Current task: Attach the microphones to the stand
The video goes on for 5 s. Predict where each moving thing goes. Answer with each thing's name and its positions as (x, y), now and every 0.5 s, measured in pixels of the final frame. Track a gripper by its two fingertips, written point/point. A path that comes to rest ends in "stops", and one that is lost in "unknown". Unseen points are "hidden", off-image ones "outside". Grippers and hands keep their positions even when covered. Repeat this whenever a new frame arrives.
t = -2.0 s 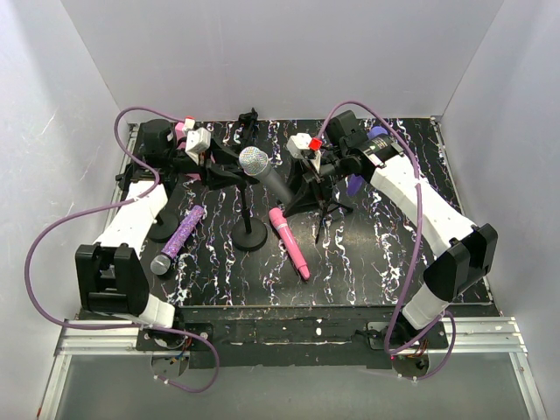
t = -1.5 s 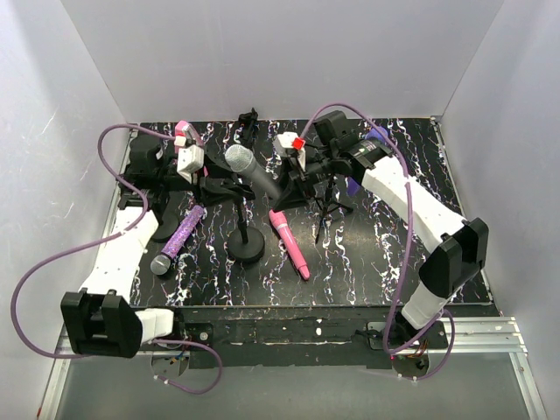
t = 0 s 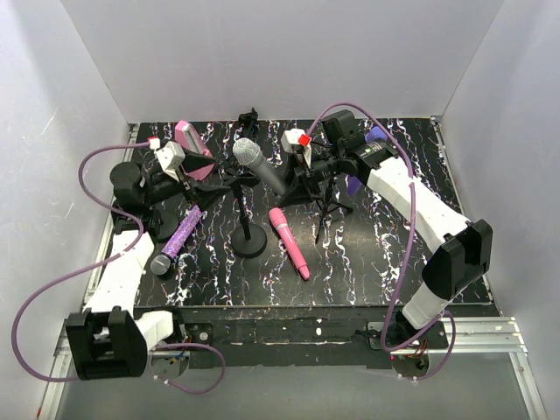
silver microphone: (263, 171) (262, 171) (258, 170) (252, 170) (245, 172) (243, 167) (242, 166) (244, 171) (245, 172) (244, 171) (242, 164)
robot's left gripper: (216, 160)/(231, 187) (234, 166)/(238, 200) (239, 169)/(239, 189) (239, 173)/(239, 184) (237, 173)/(239, 185) (236, 171)/(239, 184) (235, 170)/(239, 184) (233, 172)/(241, 205) (205, 171)/(229, 203) (185, 188)/(216, 212) (183, 192)/(215, 215)
robot's right gripper: (276, 205)/(273, 195) (275, 204)/(272, 195) (273, 204)/(270, 195) (267, 203)/(264, 193) (258, 207)/(256, 198) (248, 208)/(247, 200) (244, 208)/(243, 200) (251, 216)/(252, 196) (259, 216)/(256, 191) (244, 201)/(243, 179) (239, 197)/(239, 185)

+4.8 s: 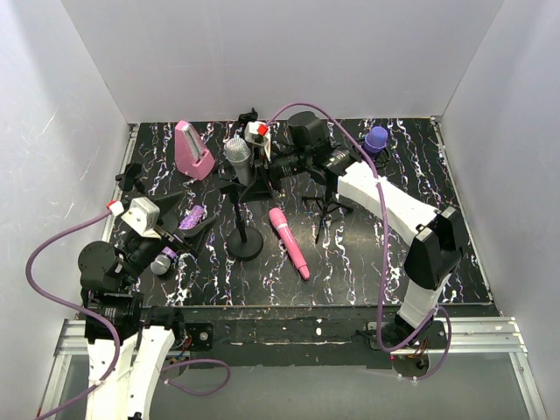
silver microphone: (243, 169) (240, 153) (294, 83) (365, 64) (385, 102) (395, 118) (397, 125) stops
black round-base microphone stand: (242, 223) (251, 214) (284, 151) (344, 131) (367, 164) (366, 172) stops
robot's left gripper: (183, 191)/(215, 215) (182, 192)/(214, 216) (185, 191)/(216, 214) (188, 188)/(218, 212) (197, 192)/(223, 211) (199, 189)/(224, 203) (202, 184)/(226, 192) (208, 170)/(231, 169) (214, 147)/(243, 146) (228, 145)/(250, 148) (234, 140)/(254, 145)
robot's right gripper: (240, 198)/(239, 188) (237, 176)/(237, 164) (281, 106)/(286, 96) (352, 83)/(361, 76) (376, 117)/(386, 112) (374, 136)/(386, 128) (378, 139)/(397, 125) (396, 143)/(420, 129) (413, 156)/(441, 147) (396, 209)/(420, 201) (382, 227)/(401, 218)

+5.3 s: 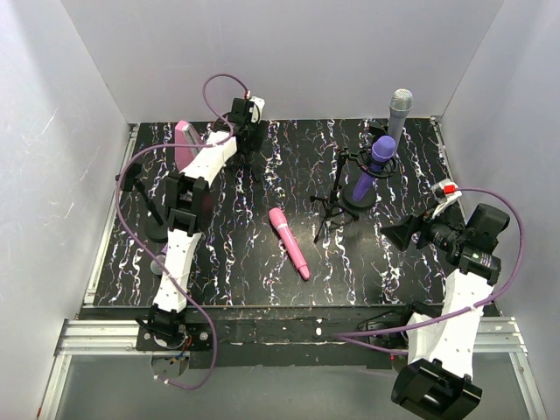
black tripod stand with clip: (244, 147) (242, 150) (238, 185) (243, 212) (244, 211) (244, 211) (245, 206) (241, 189) (244, 217) (257, 235) (258, 242)
glittery purple microphone: (178, 241) (178, 241) (178, 242) (179, 257) (186, 262) stops
robot's left gripper: (238, 141)/(254, 146) (241, 143)/(248, 146) (240, 168)/(243, 169) (237, 199)/(248, 204) (252, 172)/(271, 181) (260, 190)/(273, 201) (266, 187)/(268, 188) (272, 155)/(274, 156) (266, 206)/(266, 209) (273, 214)/(274, 217) (268, 219)/(269, 222)

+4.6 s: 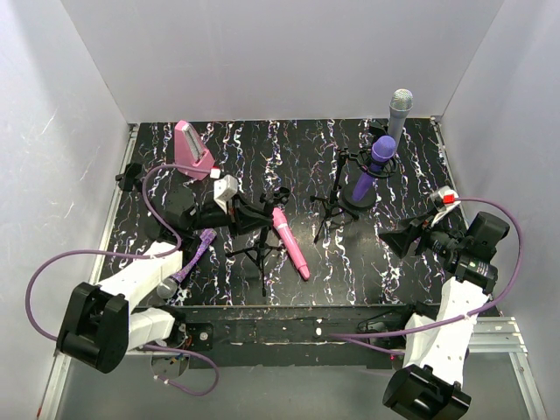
black tripod stand with clip: (261, 240) (257, 243) (250, 248) stops
pink microphone: (289, 242) (289, 242) (289, 242) (289, 242) (289, 242) (289, 242) (290, 240) (291, 219) (272, 162) (266, 172) (262, 167)
robot's left gripper: (273, 217)/(274, 220) (265, 218)/(268, 225) (244, 212)/(259, 242) (204, 194)/(232, 215) (182, 206)/(213, 211) (179, 213)/(209, 216) (177, 214)/(208, 217) (194, 209)/(220, 212) (221, 176)/(241, 174) (255, 164)/(269, 164) (272, 165)/(278, 165)
robot's right gripper: (380, 232)/(399, 220) (380, 233)/(398, 221) (378, 239)/(396, 223) (358, 277)/(364, 250) (309, 276)/(316, 253) (285, 256)/(300, 246) (290, 249)/(300, 243) (292, 224)/(300, 220) (272, 176)/(277, 170) (266, 188)/(269, 182) (265, 189)/(268, 182)

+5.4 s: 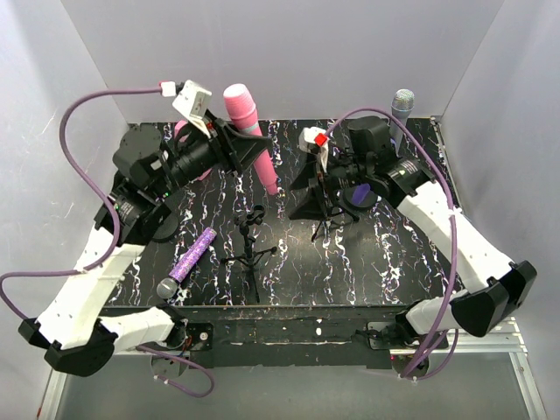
black tripod stand with clip: (249, 249) (249, 249) (249, 249) (249, 249) (249, 249) (249, 249) (249, 249) (249, 249) (249, 249) (249, 247) (251, 220)
pink microphone: (250, 136) (266, 156) (264, 167) (261, 176) (262, 175) (262, 175) (262, 175) (262, 175) (262, 175) (261, 169) (273, 143)
robot's left gripper: (261, 131)/(270, 137) (272, 152)/(281, 160) (270, 166)/(279, 173) (267, 176)/(274, 185) (266, 174)/(274, 183) (250, 178)/(276, 199) (215, 198)/(242, 224) (206, 230)/(230, 255) (222, 237)/(245, 258) (246, 231)/(253, 238) (255, 209)/(257, 211)
robot's right gripper: (288, 216)/(288, 189) (298, 218)/(298, 193) (299, 217)/(299, 192) (299, 219)/(299, 194) (301, 219)/(300, 194) (304, 223)/(302, 195) (327, 257)/(317, 223) (351, 282)/(343, 246) stops

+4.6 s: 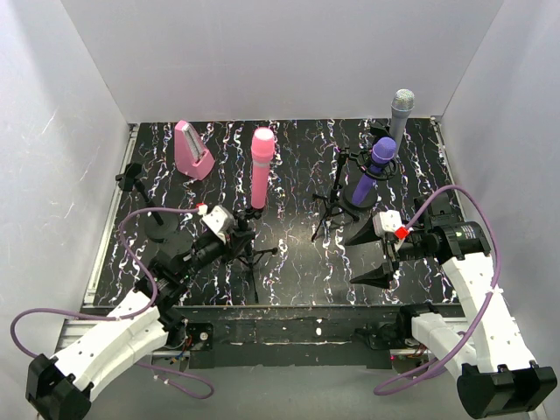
black tripod stand with clip: (249, 247) (251, 210) (245, 162) stops
pink microphone: (261, 167) (277, 134) (253, 81) (247, 73) stops
robot's left gripper: (252, 230)/(254, 232) (258, 192)/(260, 194) (247, 142)/(250, 143) (243, 138)/(250, 141) (227, 140)/(252, 153) (231, 169)/(257, 185) (243, 183)/(269, 198) (185, 176)/(219, 179) (158, 217)/(188, 202) (145, 210)/(170, 192) (135, 205)/(159, 190)
robot's right gripper: (349, 279)/(344, 245) (349, 279)/(344, 244) (349, 280)/(344, 245) (348, 282)/(343, 248) (348, 282)/(344, 248) (347, 282)/(342, 247) (341, 276)/(336, 242) stops

